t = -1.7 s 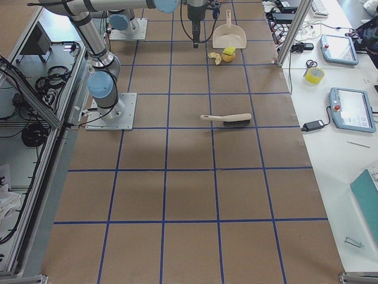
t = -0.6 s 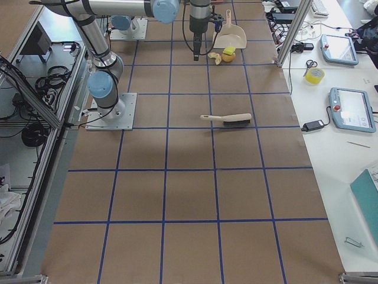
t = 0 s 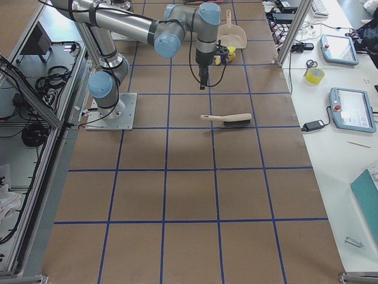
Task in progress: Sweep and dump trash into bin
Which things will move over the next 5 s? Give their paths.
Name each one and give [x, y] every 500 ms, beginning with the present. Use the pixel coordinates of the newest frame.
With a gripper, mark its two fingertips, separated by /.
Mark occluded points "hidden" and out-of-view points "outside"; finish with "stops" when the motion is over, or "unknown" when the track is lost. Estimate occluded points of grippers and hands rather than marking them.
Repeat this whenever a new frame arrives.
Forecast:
beige hand brush: [230, 120] [230, 120] [230, 120] [230, 120] [230, 120] [230, 120] [232, 113] [234, 105] [236, 96] [232, 83] [227, 72]
robot's left gripper: outside outside/[206, 2] [225, 3]/[212, 6] [235, 10]/[222, 11] [239, 13]/[226, 13] [236, 15]/[224, 15] [233, 17]/[221, 18] [233, 18]/[222, 18] [233, 18]/[222, 19] [232, 19]/[222, 19] [229, 20]/[225, 21]
robot's right gripper: [201, 76]/[202, 88] [208, 94]/[211, 107] [211, 103]/[216, 116] [210, 110]/[214, 123] [208, 114]/[211, 127] [208, 113]/[211, 125] [209, 116]/[210, 122] [210, 117]/[211, 121] [215, 102]/[216, 106] [213, 79]/[213, 82] [206, 64]/[205, 67]

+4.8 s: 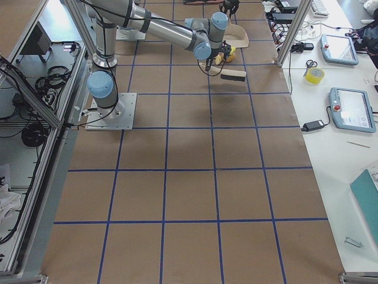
beige hand brush: [228, 73] [225, 68] [222, 62] [219, 57] [222, 50] [223, 44] [223, 39] [219, 40] [213, 44] [213, 46] [213, 47]
yellow sponge: [229, 50] [229, 50] [230, 50] [230, 50] [232, 43] [235, 39] [238, 36] stops
round orange bun: [228, 57] hidden hidden hidden hidden hidden hidden hidden [233, 37] stops
small croissant: [215, 57] hidden hidden hidden [213, 52] [216, 50] [220, 47] hidden hidden hidden [222, 43]
robot's right gripper: [208, 68]/[207, 71] [200, 59]/[199, 61] [196, 56]/[195, 59] [201, 52]/[200, 55] [204, 47]/[204, 49] [205, 39]/[205, 41] [204, 33]/[204, 36] [200, 27]/[200, 30] [194, 37]/[193, 39] [194, 42]/[193, 44] [197, 40]/[195, 42]

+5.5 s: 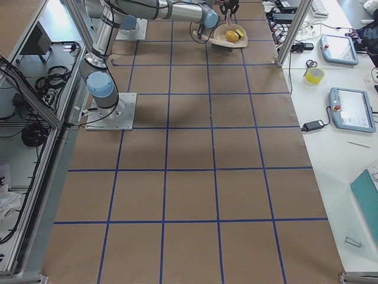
beige hand brush: [216, 43] [220, 35] [223, 37] [226, 45] [232, 73] [237, 101] [237, 107] [237, 113] [236, 117] [233, 119] [231, 120]
beige dustpan: [230, 34] [230, 32] [230, 28] [230, 24] hidden hidden hidden hidden hidden hidden hidden
yellow sponge: [239, 33] [239, 31] [239, 27] [239, 23] hidden hidden hidden hidden hidden hidden hidden
round orange bun: [232, 36] [232, 33] [232, 29] [232, 25] hidden hidden hidden hidden hidden hidden hidden
small croissant: [221, 38] hidden hidden [225, 30] hidden hidden hidden hidden hidden hidden hidden
robot's left gripper: [229, 20]/[225, 20] [229, 19]/[225, 19] [229, 14]/[225, 15] outside outside outside outside outside outside outside outside
robot's right gripper: [201, 33]/[200, 36] [203, 26]/[202, 29] [204, 28]/[202, 31] [207, 46]/[206, 49] [208, 73]/[208, 77] [216, 99]/[216, 103] [217, 111]/[217, 114] [216, 113]/[216, 117] [213, 113]/[213, 117] [211, 116]/[212, 120] [212, 112]/[212, 124]

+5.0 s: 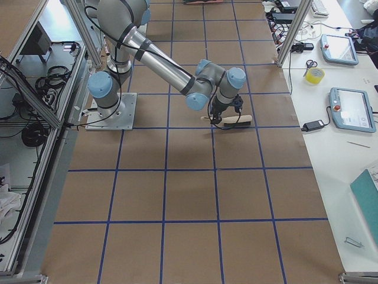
beige dustpan: hidden hidden hidden hidden [231, 12] [231, 21] [231, 31] [230, 33] stops
robot's left gripper: outside outside outside outside outside [235, 10]/[230, 10] [232, 15]/[228, 15] [231, 17]/[227, 17] [234, 15]/[227, 15] [234, 8]/[223, 9] outside/[213, 1]
robot's right gripper: [212, 112]/[212, 124] [213, 110]/[214, 124] [215, 106]/[216, 120] [216, 85]/[217, 99] [220, 64]/[221, 77] [220, 54]/[222, 66] [216, 49]/[216, 61] [212, 45]/[212, 57] stops

